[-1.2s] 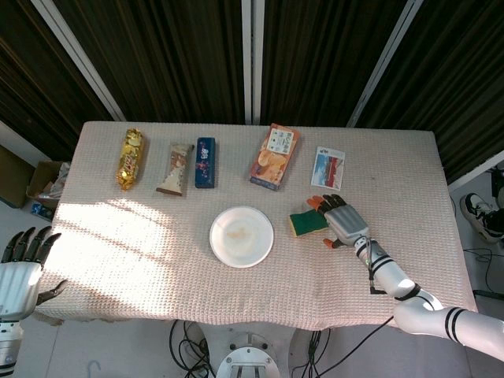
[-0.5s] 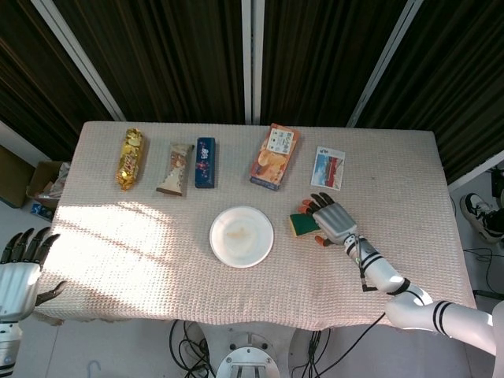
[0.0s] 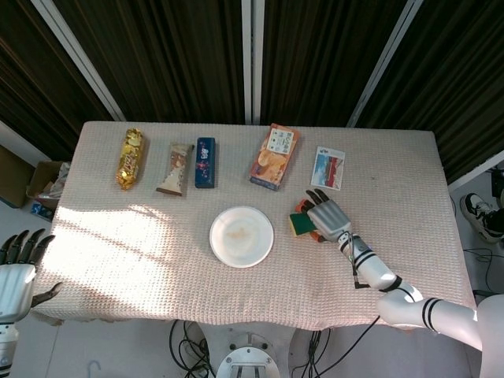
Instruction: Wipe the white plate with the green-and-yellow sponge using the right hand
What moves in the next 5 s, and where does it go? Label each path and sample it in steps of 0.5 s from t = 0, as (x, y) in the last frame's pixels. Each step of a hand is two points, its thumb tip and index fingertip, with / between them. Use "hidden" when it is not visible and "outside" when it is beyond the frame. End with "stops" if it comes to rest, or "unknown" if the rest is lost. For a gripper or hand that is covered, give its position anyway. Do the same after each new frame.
green-and-yellow sponge: (307, 222) (303, 220) (261, 224) (242, 218) (242, 217) (245, 218) (250, 218) (253, 218) (251, 213) (252, 210) (269, 213)
left robot hand: (62, 283)/(55, 235) (60, 283)/(53, 236) (55, 286)/(46, 239) (49, 290)/(37, 243) stops
right robot hand: (310, 232)/(296, 209) (306, 228)/(294, 209) (264, 229)/(249, 215) (242, 223)/(221, 223) (242, 222)/(220, 226) (246, 223)/(223, 227) (251, 223)/(227, 227) (254, 223)/(231, 227) (251, 219)/(229, 223) (252, 217)/(231, 219) (268, 220)/(249, 219)

